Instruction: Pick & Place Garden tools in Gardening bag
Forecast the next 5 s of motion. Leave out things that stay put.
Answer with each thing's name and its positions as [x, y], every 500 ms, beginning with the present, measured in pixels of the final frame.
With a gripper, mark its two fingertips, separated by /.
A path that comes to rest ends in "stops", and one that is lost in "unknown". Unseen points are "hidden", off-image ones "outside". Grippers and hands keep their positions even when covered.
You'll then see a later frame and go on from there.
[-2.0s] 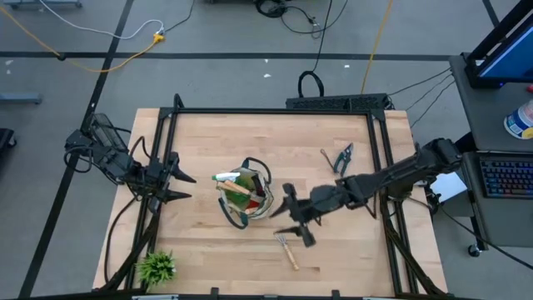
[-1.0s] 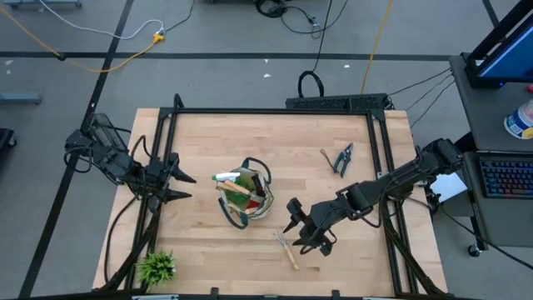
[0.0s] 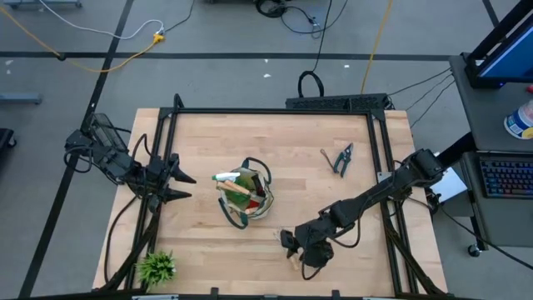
wooden-handled garden fork: [286, 250] [286, 250] [286, 250] [286, 250] [287, 250] [288, 249] hidden hidden [311, 248] [305, 226] [273, 185]
robot's right gripper: [298, 260]/[287, 257] [301, 263]/[289, 260] [298, 267]/[286, 265] [293, 259]/[281, 256] [294, 258]/[282, 255] [291, 257]/[285, 255] [290, 254]/[287, 252] [292, 251]/[289, 248] [305, 256]/[303, 254] [295, 241]/[292, 240] [260, 182]/[258, 180]

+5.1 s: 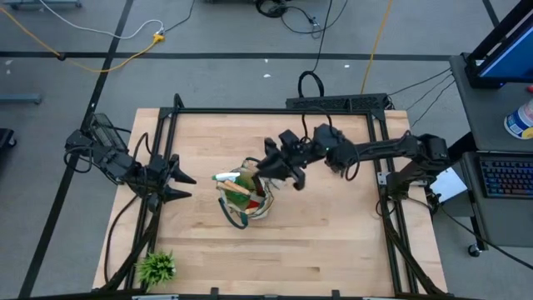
wooden-handled garden fork: [265, 176] [247, 165] [230, 167] [231, 173] [232, 180] [233, 180] [234, 180] [234, 181] [234, 183] stops
robot's left gripper: [197, 184]/[192, 196] [197, 184]/[192, 196] [193, 196]/[185, 210] [196, 196]/[189, 209] [199, 198]/[192, 212] stops
robot's right gripper: [255, 175]/[253, 172] [236, 159]/[236, 156] [218, 162]/[219, 159] [220, 169]/[221, 166] [221, 178]/[221, 175] [221, 180]/[222, 176] [223, 177]/[224, 174] [224, 178]/[225, 175] [225, 179]/[226, 176] stops

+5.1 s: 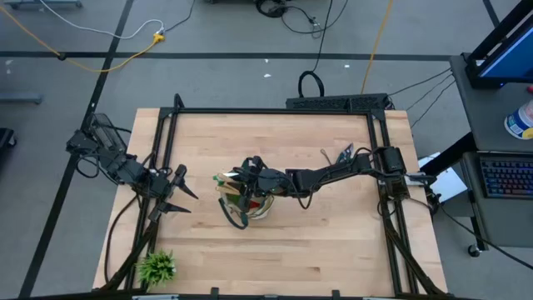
robot's left gripper: [198, 200]/[191, 213] [198, 200]/[191, 213] [198, 200]/[191, 213] [197, 202]/[189, 215] [192, 210]/[182, 223] [199, 214]/[189, 226] stops
robot's right gripper: [228, 182]/[229, 178] [228, 183]/[230, 178] [227, 183]/[230, 177] [223, 181]/[226, 173] [232, 174]/[235, 165] [268, 166]/[271, 158] [300, 154]/[305, 147] [326, 147]/[330, 140] [331, 145]/[330, 137] [327, 145]/[324, 138] [340, 160]/[335, 154]

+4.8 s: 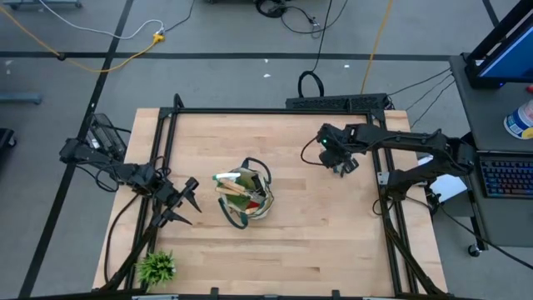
teal pruning shears: [343, 159] hidden hidden hidden hidden hidden hidden [329, 165] [316, 176] [304, 187] [302, 194]
robot's right gripper: [332, 155]/[327, 148] [343, 159]/[338, 154] [343, 162]/[337, 157] [341, 165]/[335, 160] [346, 170]/[341, 167] [346, 171]/[344, 169] [338, 166]/[336, 164] [315, 165]/[314, 163] [301, 180]/[300, 178] [295, 187]/[293, 186] [295, 192]/[292, 191]

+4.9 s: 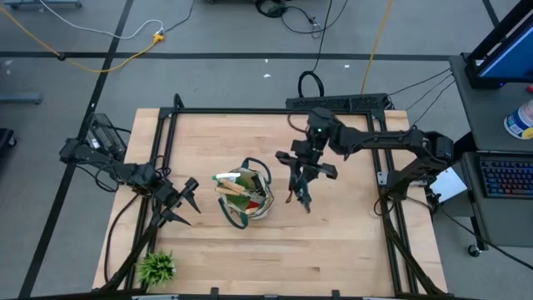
teal pruning shears: [302, 193] [301, 197] [270, 182] [261, 172] [256, 170] [254, 174] [252, 179] [250, 184] [247, 187] [244, 188] [243, 188]
robot's right gripper: [294, 191]/[291, 190] [295, 193]/[291, 192] [264, 174]/[262, 172] [253, 160]/[253, 158] [253, 155]/[254, 152] [248, 164]/[249, 161] [241, 172]/[242, 169] [243, 177]/[244, 174] [245, 178]/[245, 175] [243, 181]/[244, 177] [242, 186]/[243, 179]

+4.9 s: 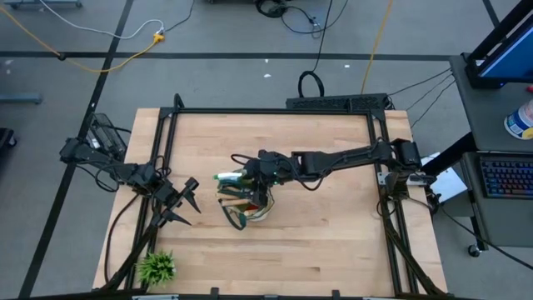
robot's left gripper: [200, 214]/[190, 226] [200, 215]/[190, 226] [198, 217]/[188, 228] [204, 208]/[195, 219] [207, 200]/[199, 211] [206, 199]/[197, 210] [199, 199]/[190, 210] [204, 188]/[197, 200] [208, 181]/[203, 193] stops
robot's right gripper: [242, 186]/[243, 179] [238, 186]/[238, 181] [250, 189]/[250, 189] [281, 178]/[281, 178] [304, 167]/[304, 167] [318, 157]/[318, 157] [327, 157]/[327, 157] stops

